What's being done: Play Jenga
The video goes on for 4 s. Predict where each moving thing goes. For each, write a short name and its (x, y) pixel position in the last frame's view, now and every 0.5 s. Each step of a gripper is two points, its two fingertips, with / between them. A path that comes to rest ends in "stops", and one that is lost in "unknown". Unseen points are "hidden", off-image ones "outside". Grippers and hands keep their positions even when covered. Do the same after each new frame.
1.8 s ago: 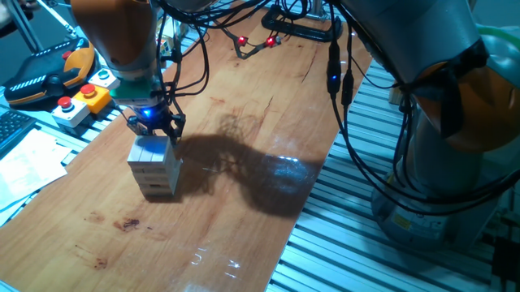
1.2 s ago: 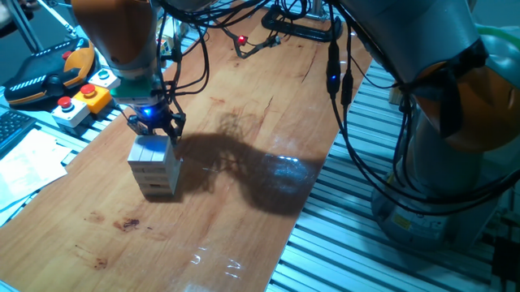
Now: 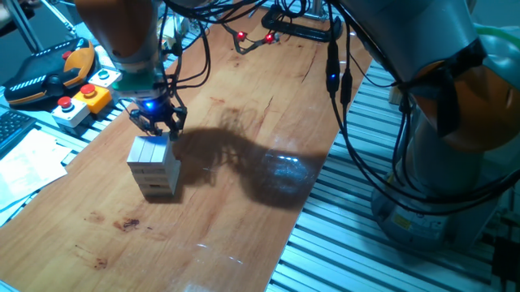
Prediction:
gripper: (161, 139)/(170, 139) (166, 135)/(175, 134) (169, 131)/(178, 131) (169, 131)/(178, 130) (168, 131)/(179, 131) (167, 128)/(182, 127) (172, 123)/(182, 122) (181, 120)/(181, 120) (187, 118)/(187, 118)

